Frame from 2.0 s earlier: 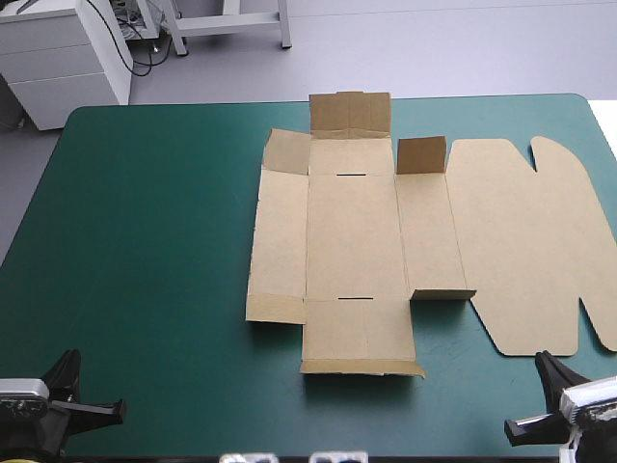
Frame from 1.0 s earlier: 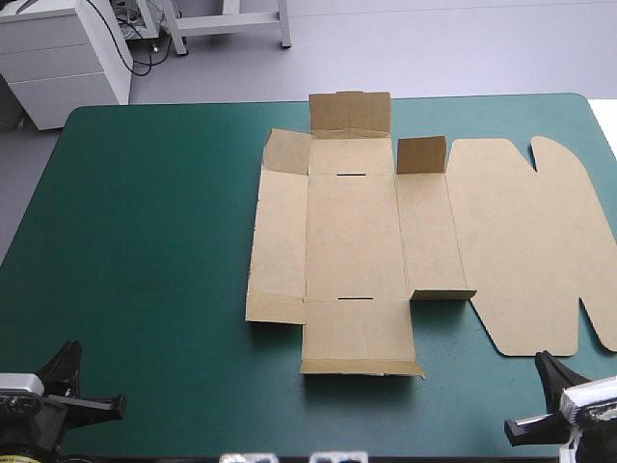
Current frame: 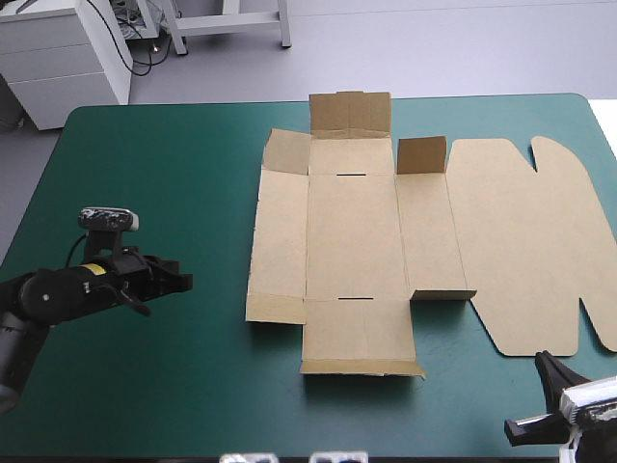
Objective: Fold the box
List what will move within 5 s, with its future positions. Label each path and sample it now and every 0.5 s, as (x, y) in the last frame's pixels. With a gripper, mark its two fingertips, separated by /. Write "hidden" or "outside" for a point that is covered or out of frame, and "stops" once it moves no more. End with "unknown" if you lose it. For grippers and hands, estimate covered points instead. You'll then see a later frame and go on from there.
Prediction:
brown cardboard box: (426, 237) (426, 237) (426, 237) (426, 237) (426, 237) (426, 237) (427, 237) (427, 236) (414, 246) (398, 279) (347, 302)
left gripper: (177, 266)/(192, 282) (186, 268)/(204, 274) (195, 269)/(217, 266) (205, 270)/(230, 258) (246, 279)/(267, 263) (255, 275)/(274, 254) (258, 270)/(275, 254) (264, 265)/(269, 262) (251, 249)/(254, 249) (251, 250)/(257, 253) (235, 226)/(241, 255)
right gripper: (506, 432)/(541, 353) (506, 432)/(541, 353) (506, 432)/(541, 353) (506, 432)/(541, 353) (506, 432)/(541, 353) (506, 432)/(541, 353) (506, 432)/(541, 353) (506, 432)/(541, 353) (504, 432)/(537, 352) (495, 431)/(522, 349) (476, 397)/(495, 338)

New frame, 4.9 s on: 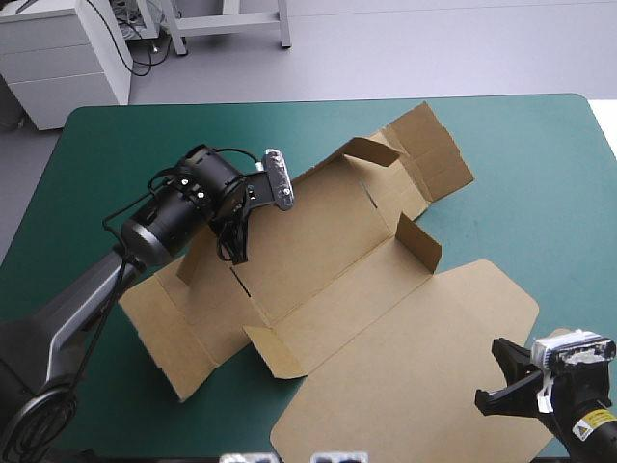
brown cardboard box: (350, 305) (336, 292) (338, 292) (342, 302) (347, 299) (348, 299) (351, 300) (347, 301) (343, 301) (340, 301) (337, 301)
left gripper: (235, 256)/(241, 260) (233, 129)/(240, 235) (248, 139)/(254, 216) (265, 180)/(265, 198) (268, 194)/(269, 205) (268, 194)/(269, 205) (268, 191)/(271, 203) (267, 189)/(270, 201) (267, 187)/(269, 200) (269, 185)/(271, 198) (271, 181)/(273, 193)
right gripper: (476, 401)/(496, 340) (473, 382)/(492, 329) (473, 379)/(493, 327) (474, 376)/(493, 328) (470, 339)/(488, 305) (454, 194)/(479, 174) (435, 152)/(463, 143) (436, 177)/(458, 176) (444, 199)/(461, 202) (456, 211)/(470, 214) (457, 217)/(472, 222)

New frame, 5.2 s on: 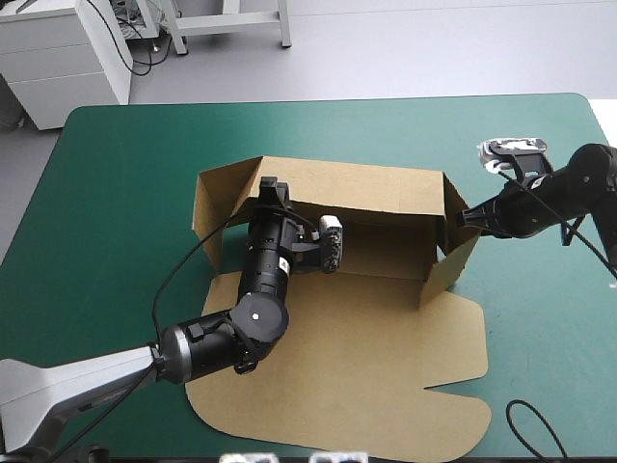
right gripper: (458, 219)/(472, 226) (451, 238)/(464, 236) (445, 257)/(456, 246) (439, 273)/(448, 255) (441, 284)/(443, 262) (452, 272)/(450, 254) (466, 193)/(482, 176) (467, 183)/(487, 169) (460, 208)/(477, 200) (453, 234)/(468, 231) (447, 262)/(450, 250)

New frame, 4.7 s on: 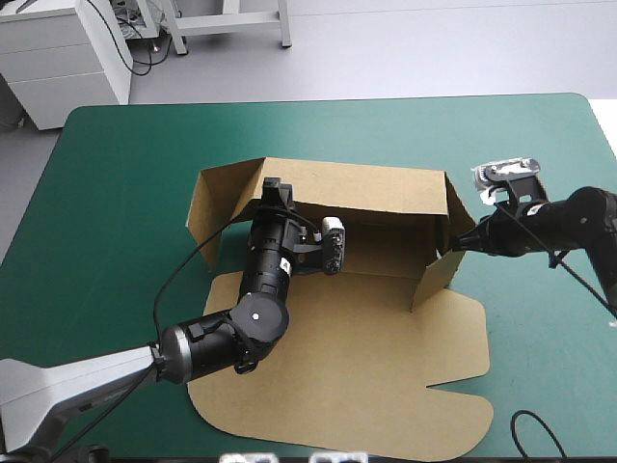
brown cardboard box: (335, 301) (335, 301) (335, 301) (335, 301) (334, 301) (342, 301) (350, 302) (354, 297) (345, 274) (343, 269) (343, 269)
left gripper: (275, 179)/(276, 192) (275, 179)/(276, 192) (275, 179)/(276, 192) (275, 179)/(276, 192) (275, 179)/(276, 192) (276, 179)/(277, 193) (282, 176)/(279, 197) (291, 176)/(285, 206) (301, 188)/(296, 222) (200, 174)/(254, 231) (88, 162)/(167, 224)
right gripper: (451, 243)/(465, 242) (445, 272)/(442, 255) (444, 282)/(425, 258) (439, 281)/(415, 255) (416, 284)/(403, 252) (407, 265)/(420, 234) (405, 256)/(426, 227) (402, 243)/(423, 220) (392, 214)/(409, 207) stops

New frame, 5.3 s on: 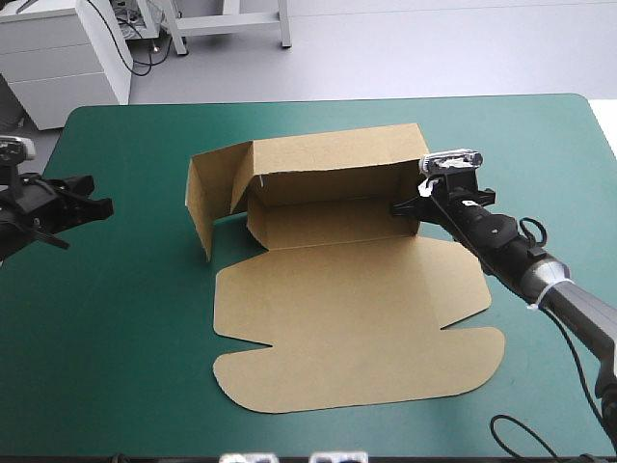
brown cardboard box: (343, 269) (348, 267) (357, 287) (360, 305) (359, 315) (361, 320) (364, 321) (364, 319) (364, 319) (364, 319) (370, 305)
left gripper: (92, 181)/(112, 207) (106, 185)/(118, 211) (104, 182)/(117, 210) (110, 181)/(122, 207) (118, 181)/(129, 206) (117, 179)/(128, 204) (116, 179)/(128, 204) (118, 180)/(129, 205) (123, 183)/(131, 209) stops
right gripper: (390, 210)/(408, 205) (407, 203)/(421, 200) (413, 197)/(425, 197) (425, 199)/(437, 200) (436, 206)/(448, 207) (422, 202)/(440, 204) (408, 185)/(427, 194) (405, 175)/(419, 197) (402, 200)/(417, 226) (400, 214)/(428, 239) (411, 209)/(445, 228)

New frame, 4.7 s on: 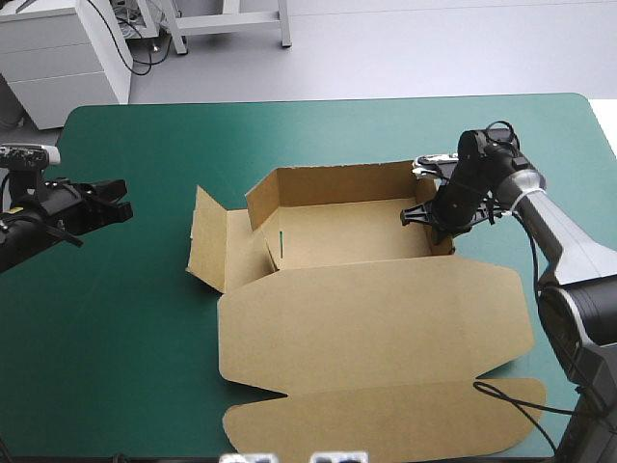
brown cardboard box: (364, 318) (375, 295) (379, 270) (362, 249) (350, 250) (356, 259) (352, 261) (352, 263) (352, 265) (351, 267) (353, 273)
left gripper: (125, 185)/(132, 210) (122, 183)/(130, 205) (124, 188)/(131, 203) (147, 199)/(150, 206) (189, 195)/(191, 201) (223, 182)/(225, 187) (232, 187)/(232, 193) (240, 197)/(236, 206) (254, 189)/(240, 202) (253, 202)/(243, 211) (257, 217)/(250, 222)
right gripper: (401, 217)/(437, 242) (418, 204)/(451, 218) (445, 194)/(473, 200) (458, 184)/(482, 188) (438, 176)/(461, 182) (412, 181)/(437, 187) (388, 184)/(417, 190) (385, 186)/(415, 192) (385, 188)/(415, 193) (384, 190)/(415, 194) (379, 193)/(410, 197)

